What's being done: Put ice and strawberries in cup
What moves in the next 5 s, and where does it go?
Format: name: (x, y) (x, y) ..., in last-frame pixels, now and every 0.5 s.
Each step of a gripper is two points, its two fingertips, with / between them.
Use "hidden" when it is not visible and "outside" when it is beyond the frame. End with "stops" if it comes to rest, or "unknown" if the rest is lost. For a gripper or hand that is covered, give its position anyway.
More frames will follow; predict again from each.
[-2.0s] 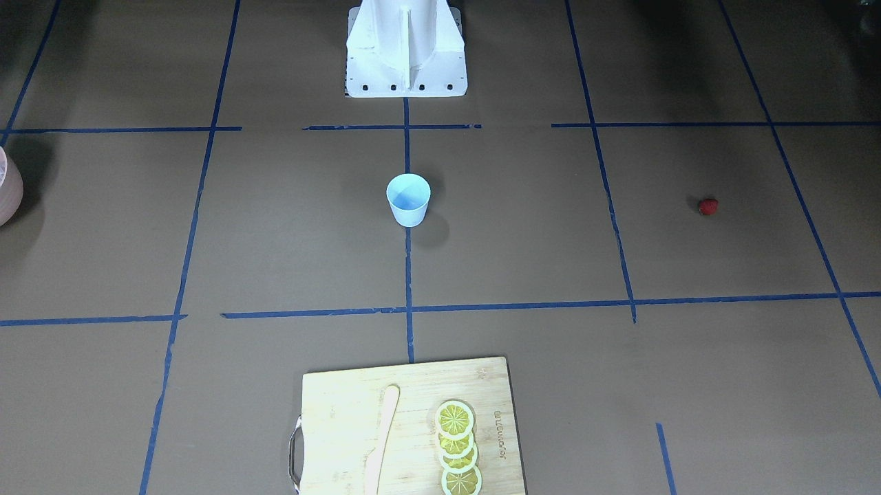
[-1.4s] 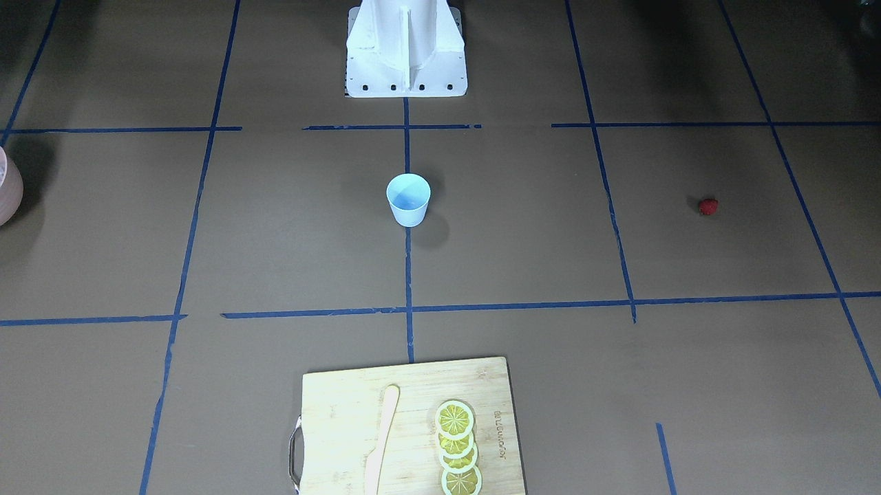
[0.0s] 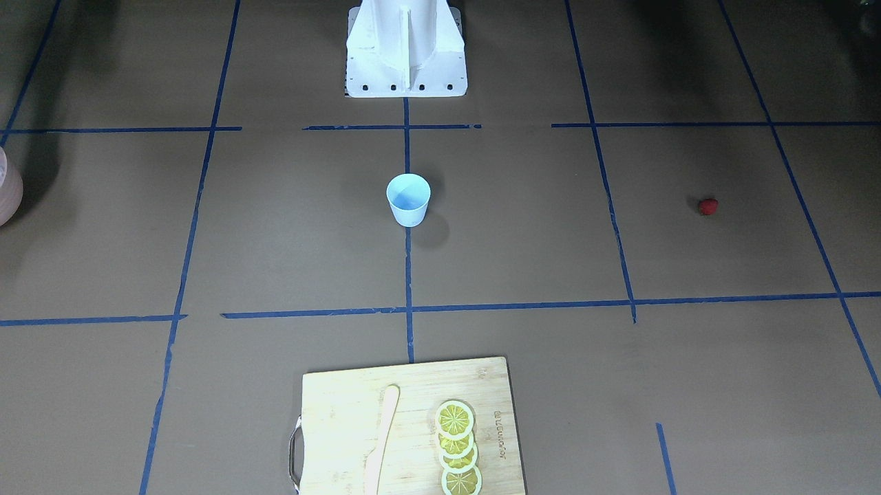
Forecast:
clear ice cube: hidden hidden hidden hidden hidden hidden hidden hidden (101, 206) (215, 196) (329, 185)
robot's right gripper: outside outside outside outside outside outside outside outside (112, 206)/(95, 210) (264, 193)/(248, 195) (378, 178)/(363, 179)

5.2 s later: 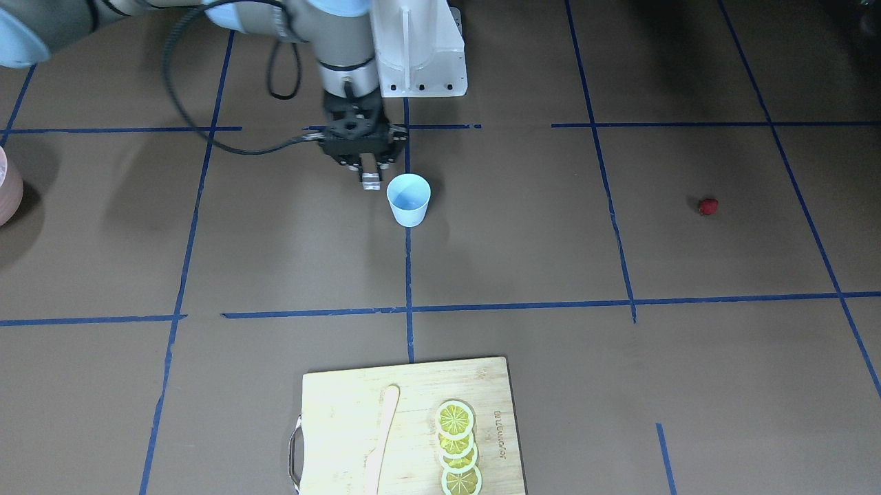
clear ice cube: (370, 182) (385, 191) (400, 201) (407, 206) stops
robot's right gripper: (403, 181)/(388, 181) (418, 183)/(404, 183) (428, 181)/(389, 182) (396, 190)/(342, 193) (269, 194)/(209, 207) (103, 193)/(36, 218) outside outside outside outside outside

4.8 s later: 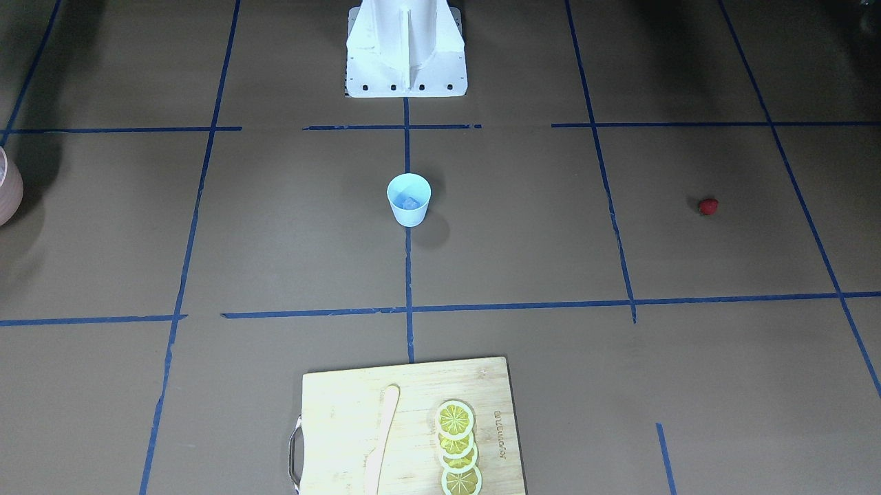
clear ice cube: hidden hidden hidden hidden hidden hidden (193, 210) (252, 208) (323, 206) (395, 204) (412, 203)
robot's right gripper: outside outside outside outside outside (17, 191)/outside (196, 212)/(177, 215) (359, 181)/(341, 181) (416, 172)/(397, 171) (425, 171)/(390, 171) (415, 177)/(362, 179)

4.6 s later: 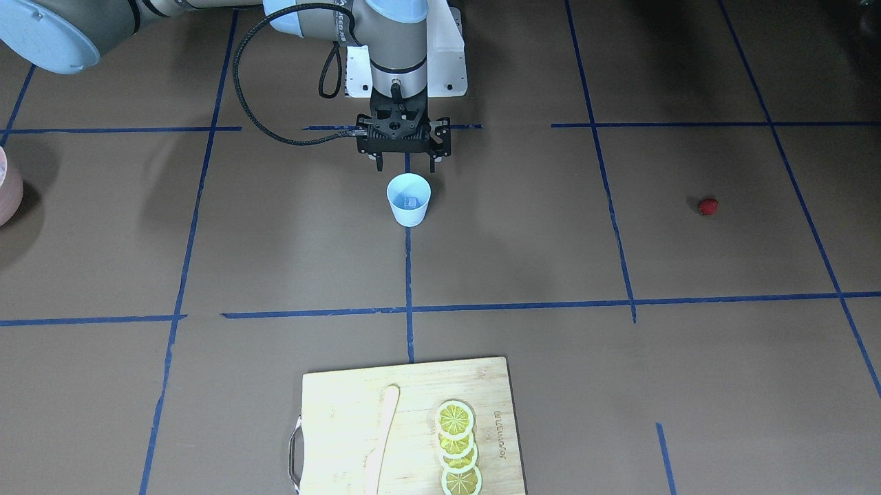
robot's right gripper: (430, 170)/(384, 169) (393, 180)/(339, 183) (252, 184)/(191, 196) (67, 180)/outside outside outside outside outside outside outside outside

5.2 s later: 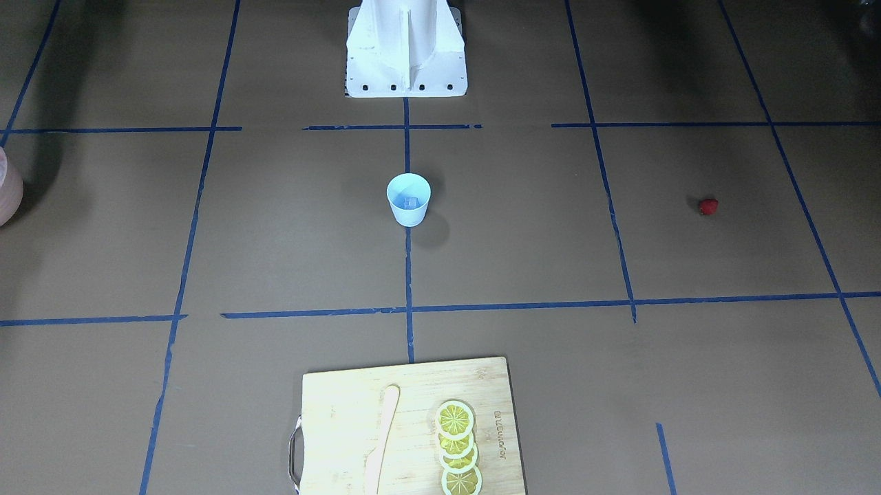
clear ice cube: hidden hidden (170, 200) (264, 192) (357, 184) (404, 184) (407, 191) (411, 198) stops
robot's left gripper: outside outside outside outside outside outside outside outside outside outside outside/(869, 164)
robot's right gripper: outside (4, 188)/outside (200, 195)/(186, 197) (349, 175)/(336, 176) (406, 174)/(393, 174) (411, 178)/(397, 179) (428, 174)/(378, 175) (381, 199)/(325, 201) (231, 234)/(165, 245) outside outside

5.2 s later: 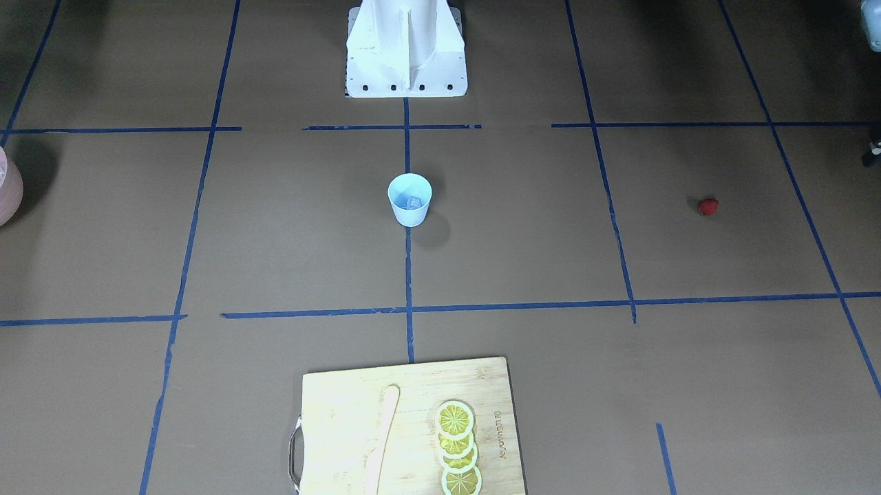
red strawberry: (708, 206) (708, 206) (708, 206) (708, 206) (708, 206) (708, 206) (708, 206) (698, 201) (666, 181) (578, 169) (502, 159)
robot's left gripper: outside/(865, 165) (859, 189)/(805, 181) (786, 205)/(738, 200) (748, 214)/(703, 209) (737, 213)/(694, 207) (729, 211)/(689, 206) (712, 211)/(698, 209) (702, 205)/(687, 202) (677, 184)/(660, 182) (585, 171)/(568, 170) (478, 164)/(461, 165)

